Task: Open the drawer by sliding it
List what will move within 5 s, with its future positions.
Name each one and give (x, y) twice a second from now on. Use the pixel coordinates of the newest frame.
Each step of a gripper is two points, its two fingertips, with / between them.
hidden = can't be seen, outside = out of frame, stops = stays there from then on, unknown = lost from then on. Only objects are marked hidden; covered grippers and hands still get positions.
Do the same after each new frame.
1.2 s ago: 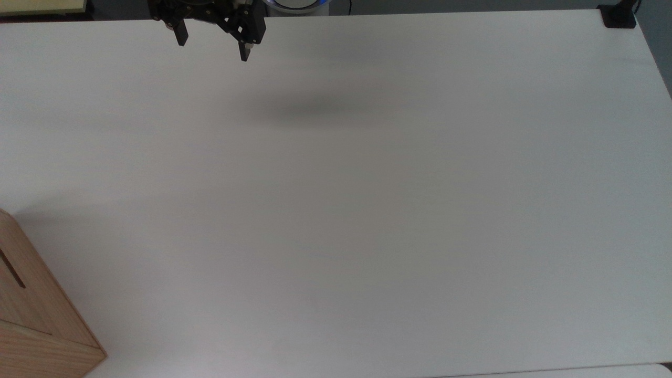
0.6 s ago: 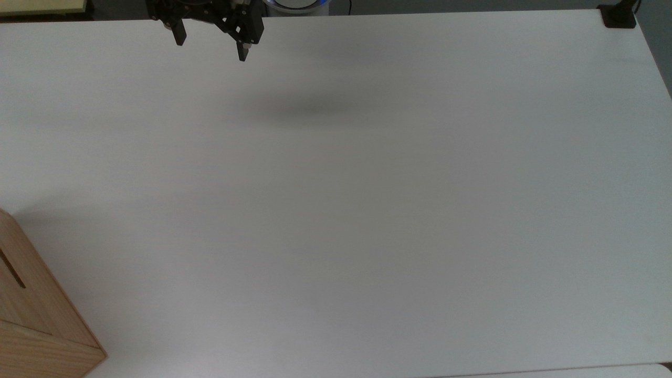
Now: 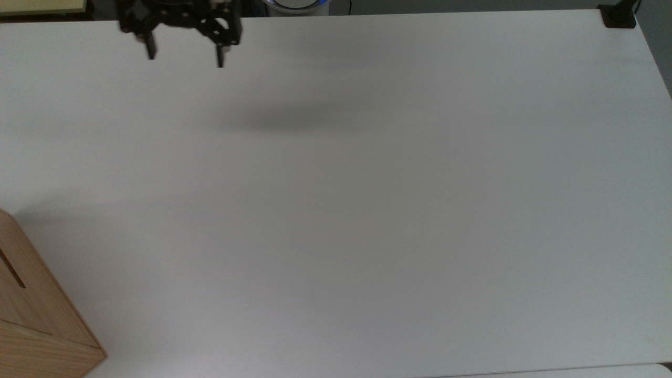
gripper: (157, 56)/(219, 63) (36, 123)/(106, 132) outside/(14, 173) outside outside outside (13, 182)/(19, 182) outside outside outside outside

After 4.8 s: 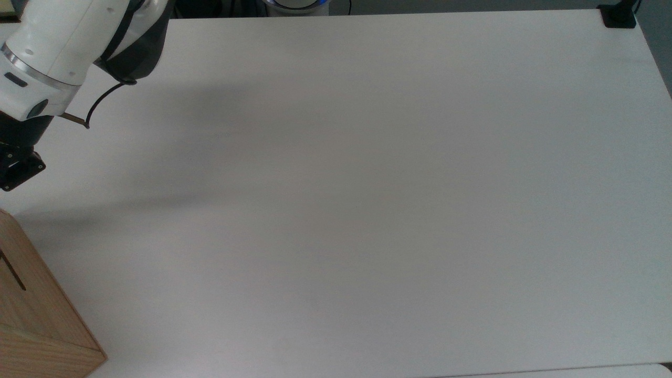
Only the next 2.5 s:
wooden drawer with black handle: (15, 296) (24, 271) (41, 239) (59, 216) (64, 212) (66, 210)
gripper: outside (5, 186)/(19, 187) (60, 161)/(73, 163) (98, 142)/(109, 143) (118, 133)/(141, 137) (197, 101)/(261, 108)

